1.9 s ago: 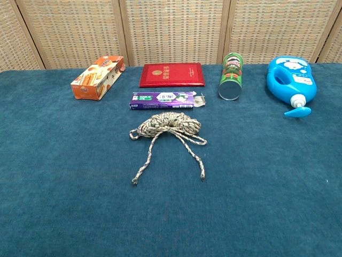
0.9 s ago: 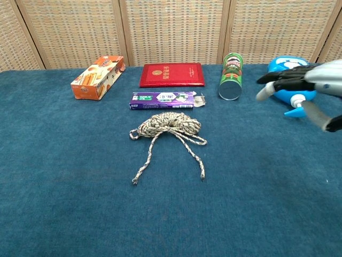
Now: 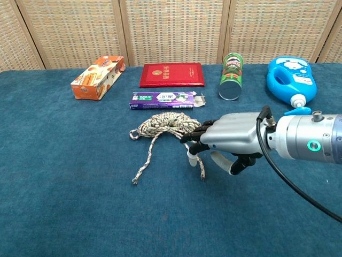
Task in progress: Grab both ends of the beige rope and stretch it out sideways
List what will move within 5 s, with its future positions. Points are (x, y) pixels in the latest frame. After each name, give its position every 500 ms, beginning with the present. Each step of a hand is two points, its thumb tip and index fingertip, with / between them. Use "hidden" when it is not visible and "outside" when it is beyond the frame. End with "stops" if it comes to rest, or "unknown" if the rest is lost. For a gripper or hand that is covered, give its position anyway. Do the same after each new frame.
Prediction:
right robot hand: (213, 154)/(193, 164) (220, 162)/(207, 174) (231, 150)/(221, 163) (222, 137)/(211, 151) (207, 160)/(198, 172) (219, 153)/(212, 164) (226, 130)/(217, 142) (221, 145)/(214, 141) (218, 153)/(214, 144) (218, 158)/(215, 150) (219, 159)/(217, 152)

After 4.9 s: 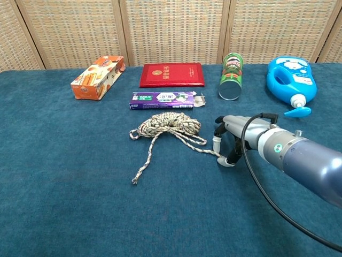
left robot hand: outside outside outside (49, 137)/(77, 113) (99, 159)/(121, 142) (113, 158)/(133, 144) (131, 159)/(148, 148) (141, 159)/(153, 152) (146, 159)/(155, 153) (149, 158)/(154, 154) (149, 153)/(151, 151)
right robot hand: (219, 160)/(216, 153) (219, 154)/(219, 150) (219, 152)/(218, 148) (218, 150)/(217, 147) (215, 149)/(214, 146) (215, 151)/(214, 148) stops

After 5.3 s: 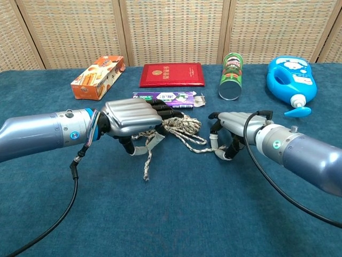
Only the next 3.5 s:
beige rope bundle: (171, 127) (164, 123) (171, 126) (170, 127) (170, 129) stops
left robot hand: (146, 150)/(149, 148) (90, 116)/(93, 113) (52, 106)/(55, 103) (41, 108)/(43, 105) (32, 108)/(47, 83) (17, 105)/(50, 47) outside outside
right robot hand: (216, 151)/(215, 148) (244, 128)/(242, 125) (279, 118)/(277, 115) (293, 119)/(291, 117) (293, 119)/(285, 96) (294, 115)/(277, 62) outside outside

